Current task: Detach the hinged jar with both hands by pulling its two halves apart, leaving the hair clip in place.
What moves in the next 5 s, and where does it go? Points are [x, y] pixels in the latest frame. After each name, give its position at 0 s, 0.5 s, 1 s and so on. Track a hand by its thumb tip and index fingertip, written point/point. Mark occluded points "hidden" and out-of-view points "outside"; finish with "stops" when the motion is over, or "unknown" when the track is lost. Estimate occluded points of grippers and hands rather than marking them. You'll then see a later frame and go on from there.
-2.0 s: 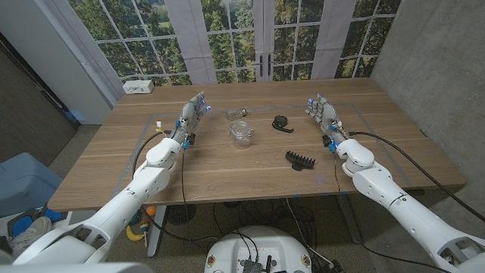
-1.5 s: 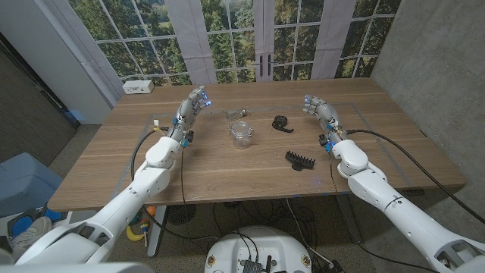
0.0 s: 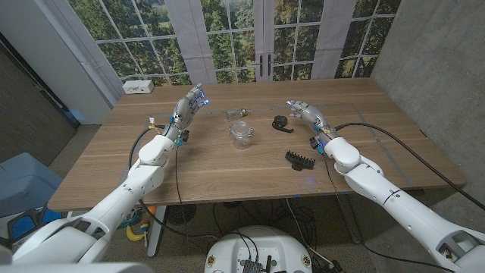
left robot hand: [198, 91]/[200, 85] [196, 91]/[198, 86] [193, 92]/[196, 86] [191, 93]/[193, 88] [190, 94]/[192, 89] [189, 93]/[191, 89] [187, 93]/[190, 88] stops
right robot hand: [287, 103]/[290, 102] [281, 106]/[285, 104] [275, 109]/[281, 107] [271, 114]/[277, 110] [266, 119]/[272, 112] [260, 124]/[267, 114] [255, 127]/[261, 115] [251, 132]/[258, 116] [250, 137]/[254, 119] [245, 140]/[251, 120] [242, 142]/[247, 121]

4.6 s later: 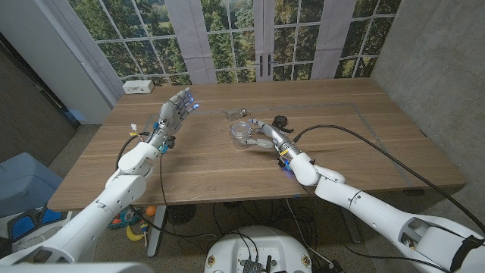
clear hinged jar: [241, 135] [241, 135] [241, 135] [241, 134] [239, 133] [240, 133] [244, 128] [248, 122] [253, 116] [256, 113] [257, 110]
left robot hand: [185, 93]/[188, 89] [184, 93]/[187, 89] [184, 93]/[187, 89] [184, 93]/[187, 89] [184, 93]/[187, 89] [184, 93]/[187, 89] [187, 94]/[189, 89] [190, 95]/[191, 88] [195, 100]/[194, 86] [202, 102]/[199, 85] [210, 105]/[205, 84]
right robot hand: [244, 141]/[250, 121] [241, 142]/[246, 121] [239, 142]/[244, 122] [237, 142]/[242, 124] [235, 141]/[240, 125] [235, 140]/[242, 125] [237, 134]/[246, 120] [239, 127]/[249, 114] [243, 119]/[254, 110] [246, 114]/[256, 106] [248, 109]/[258, 104]

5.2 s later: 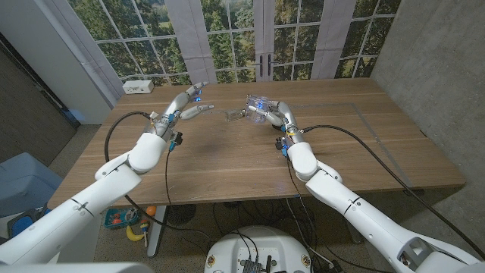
clear hinged jar: [257, 109] [255, 107] [253, 106] [250, 105] [248, 104] [246, 103] [244, 102] [243, 102] [244, 103] [247, 101] [249, 99]
left robot hand: [213, 107]/[208, 83] [222, 107]/[217, 88] [226, 107]/[221, 87] [230, 106]/[225, 87] [234, 107]/[230, 86] [235, 106]/[233, 85] [233, 105]/[233, 91] [230, 103]/[231, 94] [225, 100]/[230, 95] [227, 100]/[231, 94] [230, 102]/[233, 92]
right robot hand: [249, 108]/[258, 102] [249, 105]/[257, 99] [245, 104]/[254, 98] [242, 103]/[252, 97] [239, 102]/[249, 96] [238, 101]/[248, 95] [236, 101]/[246, 95] [234, 101]/[245, 94] [235, 103]/[247, 96] [239, 101]/[249, 95] [244, 98]/[251, 93]

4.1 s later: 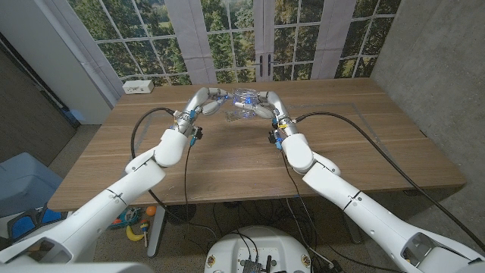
clear hinged jar: [245, 103] [247, 101] [249, 99] [251, 97] [249, 96] [248, 95] [247, 97] [247, 99] [248, 102] [250, 108] [251, 113]
left robot hand: [224, 99]/[230, 96] [227, 101]/[231, 93] [231, 102]/[233, 91] [234, 103]/[234, 89] [233, 101]/[235, 85] [231, 99]/[236, 82] [231, 95]/[237, 83] [231, 93]/[237, 84] [231, 98]/[237, 85] [235, 105]/[241, 90] [239, 111]/[245, 93]
right robot hand: [236, 104]/[247, 96] [240, 100]/[249, 95] [245, 97]/[251, 93] [248, 94]/[253, 92] [247, 92]/[252, 91] [246, 91]/[251, 90] [244, 96]/[250, 92] [242, 101]/[250, 94] [243, 107]/[252, 98] [248, 118]/[255, 104] [252, 126]/[259, 109]

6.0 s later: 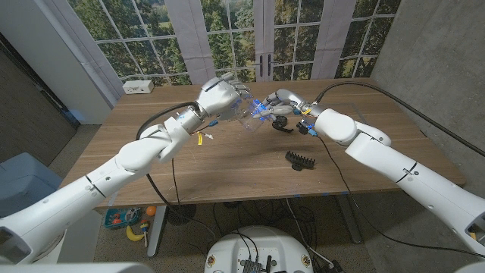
clear hinged jar: [253, 115] [256, 114] [256, 111] [256, 110] [256, 111] [256, 111] [257, 113] [257, 115] [257, 118] [257, 121] [256, 125]
left robot hand: [238, 108]/[249, 93] [228, 89]/[241, 67] [230, 82]/[231, 60] [230, 82]/[228, 62] [223, 80]/[224, 66] [216, 78]/[221, 70] [209, 78]/[216, 73] [202, 79]/[210, 74] [193, 80]/[198, 75] [190, 82]/[194, 77] [186, 85]/[190, 79]
right robot hand: [253, 117]/[261, 104] [253, 115]/[262, 103] [253, 112]/[262, 100] [254, 111]/[262, 99] [255, 113]/[263, 100] [256, 115]/[264, 101] [256, 118]/[264, 102] [255, 120]/[263, 103] [254, 123]/[261, 105] [253, 126]/[260, 108] [253, 130]/[259, 112]

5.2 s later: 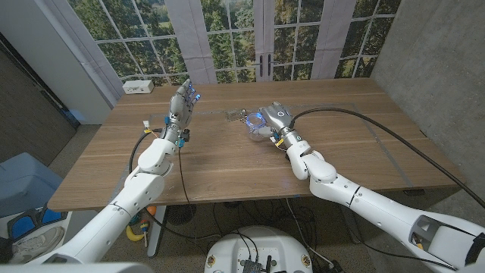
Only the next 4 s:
right robot hand: [252, 131]/[258, 113] [252, 131]/[257, 113] [253, 128]/[256, 107] [251, 128]/[256, 102] [251, 120]/[257, 101] [253, 102]/[259, 96] [262, 91]/[261, 89] [276, 88]/[274, 83] [286, 86]/[283, 81]

